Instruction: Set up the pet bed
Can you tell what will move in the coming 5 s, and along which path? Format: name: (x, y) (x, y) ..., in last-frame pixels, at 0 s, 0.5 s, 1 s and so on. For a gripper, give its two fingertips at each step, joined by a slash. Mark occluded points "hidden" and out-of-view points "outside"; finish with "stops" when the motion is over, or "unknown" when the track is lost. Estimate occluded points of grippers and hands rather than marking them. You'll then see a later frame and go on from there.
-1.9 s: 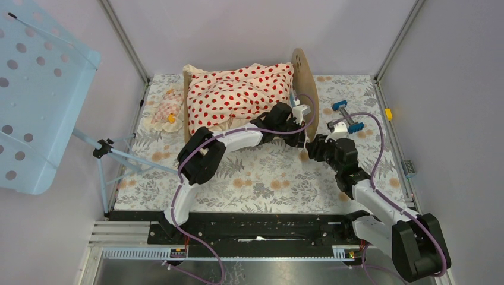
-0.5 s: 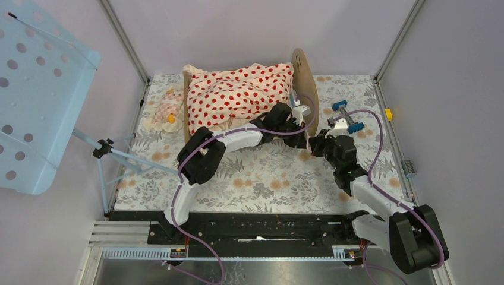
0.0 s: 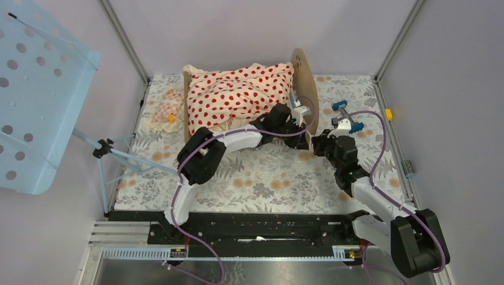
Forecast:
robot's left gripper: (307, 146)/(308, 147) (306, 146)/(309, 148) (303, 147)/(307, 150) (296, 150)/(302, 155) (289, 151)/(295, 158) (291, 145)/(298, 154) (292, 144)/(299, 155) (296, 137)/(303, 150) (303, 130)/(310, 142) (304, 136)/(306, 140) (302, 147)/(302, 147)

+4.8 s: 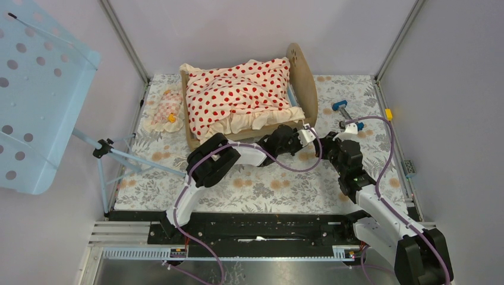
robot's left gripper: (305, 141)/(306, 142) (298, 148)/(299, 149) (291, 146)/(291, 146) (286, 144)/(286, 144) (283, 147)/(283, 147) (290, 139)/(290, 140) (304, 121)/(304, 121) (311, 137)/(312, 138) (305, 136)/(311, 143) (300, 125)/(310, 135) (298, 111)/(309, 116)
robot's right gripper: (314, 140)/(314, 140) (318, 142)/(318, 142) (323, 141)/(323, 141) (325, 141)/(325, 141) (323, 139)/(323, 139) (317, 148)/(317, 148) (309, 148)/(309, 148) (308, 143)/(308, 143) (310, 144)/(310, 144) (315, 146)/(315, 146) (316, 146)/(316, 146)

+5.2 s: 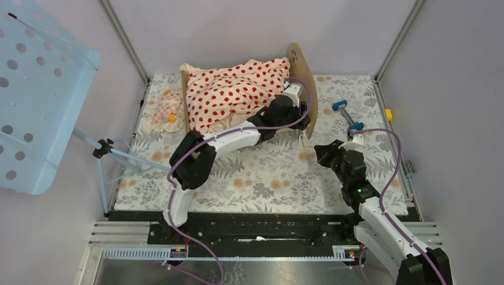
robot's left gripper: (299, 117)/(310, 120) (296, 117)/(307, 118) (302, 117)/(305, 117) (304, 117)/(304, 117) (300, 122)/(300, 122) (300, 123)/(300, 123) (299, 123)/(300, 123) (299, 124)/(300, 124) (292, 119)/(300, 120) (278, 117)/(287, 118) (278, 114)/(286, 114)
robot's right gripper: (316, 146)/(316, 146) (316, 146)/(316, 146) (316, 146)/(316, 146) (315, 146)/(315, 146) (310, 136)/(310, 136) (304, 130)/(304, 130) (301, 130)/(301, 130) (293, 129)/(293, 129) (290, 126)/(290, 126) stops

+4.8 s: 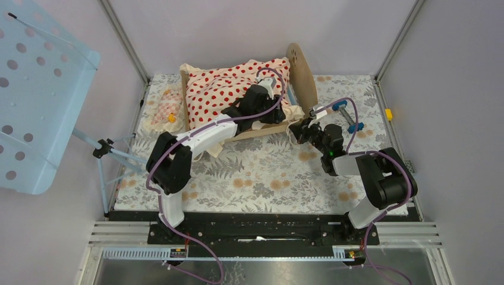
robot's left gripper: (276, 115)/(284, 116) (284, 112)/(291, 111) (285, 115)/(292, 114) (288, 115)/(294, 114) (291, 118)/(293, 117) (291, 119)/(291, 119) (288, 117)/(289, 117) (288, 115)/(289, 115) (286, 107)/(286, 107) stops
robot's right gripper: (289, 125)/(289, 125) (290, 122)/(290, 122) (290, 120)/(290, 120) (290, 121)/(290, 121) (290, 121)/(290, 121) (291, 124)/(296, 122) (297, 128)/(304, 126) (293, 136)/(299, 134) (286, 137)/(292, 134) (284, 133)/(290, 130) (288, 132)/(288, 132)

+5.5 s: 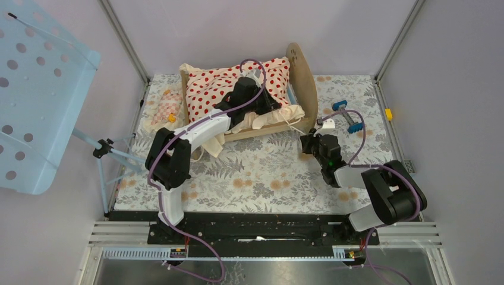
robot's left gripper: (279, 105)/(280, 105) (273, 108)/(273, 108) (270, 119)/(273, 118) (271, 132)/(286, 135) (280, 139)/(294, 144) (283, 140)/(297, 142) (288, 135)/(295, 135) (291, 136)/(291, 137) (288, 132)/(288, 132) (302, 115)/(302, 115) (291, 105)/(292, 105)
robot's right gripper: (302, 137)/(302, 137) (311, 142)/(311, 142) (313, 142)/(313, 142) (312, 141)/(312, 141) (310, 139)/(310, 139) (309, 139)/(309, 139) (308, 138)/(308, 138) (313, 141)/(313, 141) (317, 146)/(317, 146) (317, 138)/(317, 138) (322, 137)/(322, 137)

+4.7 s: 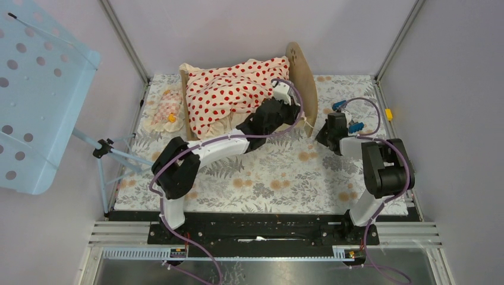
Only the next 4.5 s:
wooden pet bed frame: (250, 98) (250, 98) (250, 98) (250, 98) (250, 98) (250, 98) (250, 98) (250, 98) (250, 98) (262, 103)
red polka-dot cushion: (238, 98) (238, 98) (238, 98) (238, 98) (238, 98) (238, 98) (238, 98) (238, 98) (238, 98) (250, 102)
robot's left gripper: (300, 107)/(300, 107) (289, 105)/(289, 105) (278, 109)/(279, 109) (295, 121)/(295, 121) (311, 155)/(318, 161) (271, 129)/(293, 135) (186, 120)/(205, 110) (179, 133)/(189, 127) (191, 137)/(193, 136) (215, 150)/(218, 149)
robot's right gripper: (318, 137)/(318, 137) (326, 137)/(326, 137) (329, 138)/(329, 138) (328, 140)/(328, 140) (322, 144)/(332, 152) (327, 140)/(339, 148) (326, 134)/(338, 142) (324, 135)/(335, 142) (324, 138)/(336, 144) (326, 140)/(338, 147)

